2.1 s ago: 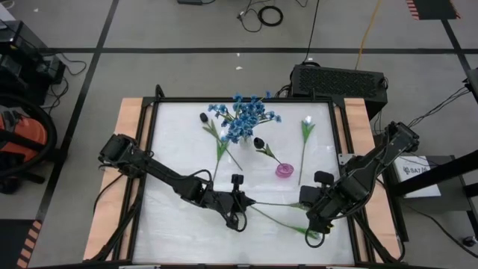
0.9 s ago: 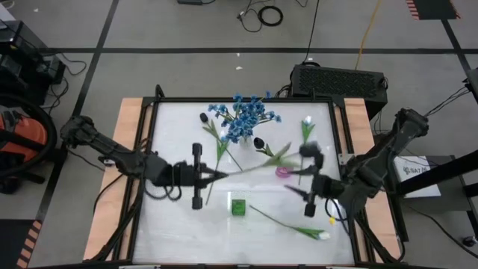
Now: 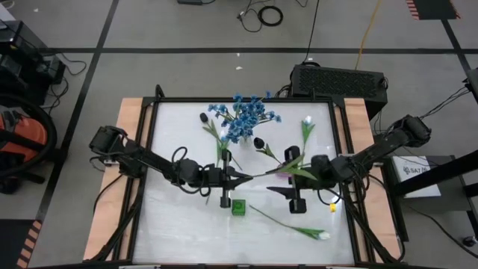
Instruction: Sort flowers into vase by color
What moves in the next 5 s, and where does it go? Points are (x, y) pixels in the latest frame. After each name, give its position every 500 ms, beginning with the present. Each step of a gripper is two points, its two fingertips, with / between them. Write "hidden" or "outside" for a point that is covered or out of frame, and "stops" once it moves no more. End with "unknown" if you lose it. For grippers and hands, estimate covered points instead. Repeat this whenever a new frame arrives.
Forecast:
black tulip: (292, 170) (293, 177) (296, 172) (300, 165) (306, 157) (310, 151) (311, 149) (309, 150) (305, 152) stops
robot's left gripper: (252, 178)/(252, 179) (253, 178)/(253, 179) (248, 167)/(249, 176) (227, 169)/(227, 179) (219, 167)/(219, 177) (218, 165)/(219, 175) (219, 162)/(220, 171) (219, 162)/(220, 171) (219, 162)/(220, 171) (219, 162)/(220, 171) (215, 158)/(217, 166)
robot's right gripper: (267, 186)/(266, 173) (267, 179)/(267, 178) (277, 173)/(277, 173) (285, 169)/(285, 168) (288, 167)/(288, 167) (300, 156)/(300, 156) (299, 153)/(300, 153) (297, 155)/(297, 155) (295, 157)/(295, 157) (293, 161)/(294, 157) (296, 161)/(299, 154)

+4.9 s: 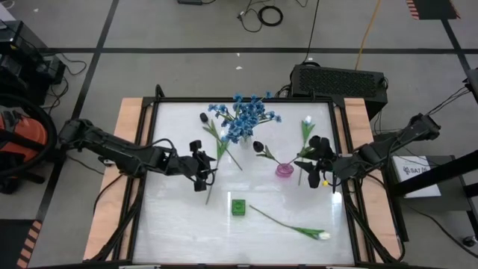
white tulip: (217, 164) (217, 164) (218, 164) (218, 164) (216, 164) (207, 167) (202, 177) (203, 178) (203, 178) (204, 178) (199, 177)
robot's left gripper: (216, 160)/(217, 169) (213, 152)/(216, 160) (215, 156)/(218, 162) (216, 159)/(219, 166) (217, 161)/(219, 164) (208, 163)/(208, 164) (202, 178)/(202, 179) (201, 151)/(204, 156) (209, 142)/(215, 146) stops
robot's right gripper: (294, 162)/(297, 155) (298, 161)/(302, 153) (300, 159)/(303, 151) (303, 155)/(306, 147) stops

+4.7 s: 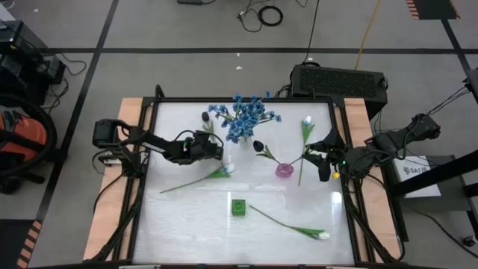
black tulip: (214, 140) (211, 137) (209, 134) (206, 131) (201, 133) (195, 135) (195, 149) (202, 170) (226, 186) (233, 193) (240, 200)
white tulip: (204, 178) (196, 177) (189, 175) (181, 174) stops
robot's left gripper: (210, 141)/(217, 144) (210, 141)/(217, 143) (213, 140)/(213, 141) (205, 132)/(205, 132) (196, 128)/(196, 128) (190, 137)/(191, 137) (186, 157)/(186, 157) (198, 176)/(198, 176) (223, 190)/(223, 190) (230, 197)/(230, 197) (232, 198)/(232, 199)
robot's right gripper: (302, 155)/(305, 147) (301, 155)/(305, 147) (301, 155)/(305, 147) (300, 155)/(303, 146) (299, 152)/(302, 142) (307, 145)/(309, 133) (295, 173)/(296, 160) (268, 196)/(270, 182) (228, 194)/(232, 181) (226, 203)/(228, 189) (228, 196)/(228, 196)

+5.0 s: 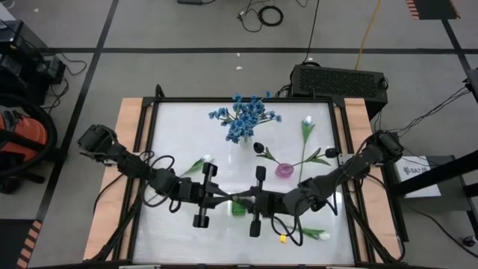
black tulip: (240, 200) (269, 187) (292, 173) (293, 159) (291, 159) (288, 159) (284, 160) (278, 164) (273, 166) stops
robot's left gripper: (232, 198)/(232, 199) (228, 178)/(229, 188) (220, 171)/(222, 179) stops
robot's right gripper: (228, 196)/(228, 196) (260, 190)/(260, 190) (284, 169)/(284, 169) (286, 160)/(286, 160) (286, 160)/(286, 160) (285, 159)/(285, 158) (283, 162)/(283, 161) (285, 176)/(286, 170) (280, 174)/(283, 166) (275, 172)/(278, 163) (275, 165)/(275, 164)

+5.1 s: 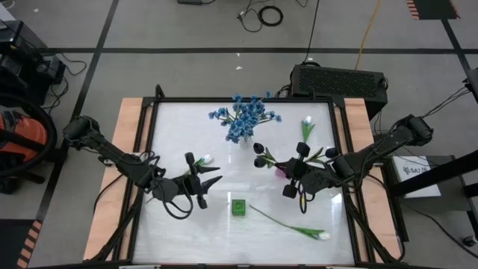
black tulip: (269, 156) (269, 156) (269, 156) (269, 157) (270, 158) (270, 158) (270, 157) (275, 163) stops
robot's left gripper: (220, 168)/(222, 176) (220, 168)/(222, 176) (220, 168)/(222, 176) (220, 168)/(222, 176) (220, 168)/(222, 176) (220, 168)/(222, 176) (220, 168)/(222, 176) (220, 168)/(222, 176) (220, 168)/(222, 176) (218, 165)/(220, 173) (201, 167)/(204, 173)
robot's right gripper: (275, 165)/(275, 164) (276, 169)/(277, 167) (273, 173)/(276, 164) (271, 167)/(273, 162) (274, 163)/(274, 163) (278, 168)/(278, 168) (278, 170)/(278, 170) (281, 171)/(282, 169) (285, 172)/(287, 165) (291, 176)/(292, 166) (295, 192)/(295, 181)

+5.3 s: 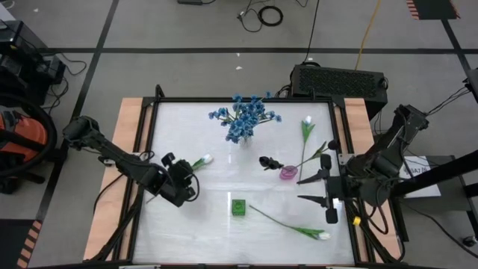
white tulip: (183, 175) (183, 175) (183, 175) (187, 175) (205, 183) (215, 190) (224, 192) (238, 188) (247, 187) (251, 190) (254, 188)
robot's left gripper: (190, 168)/(194, 174) (180, 172)/(183, 178) (180, 172)/(183, 177) (183, 173)/(183, 174) (206, 187)/(206, 188) (218, 196)/(218, 197) (232, 198)/(232, 198) (241, 191)/(241, 191) (247, 190)/(247, 191) (249, 191)/(249, 193) (248, 189)/(248, 198)

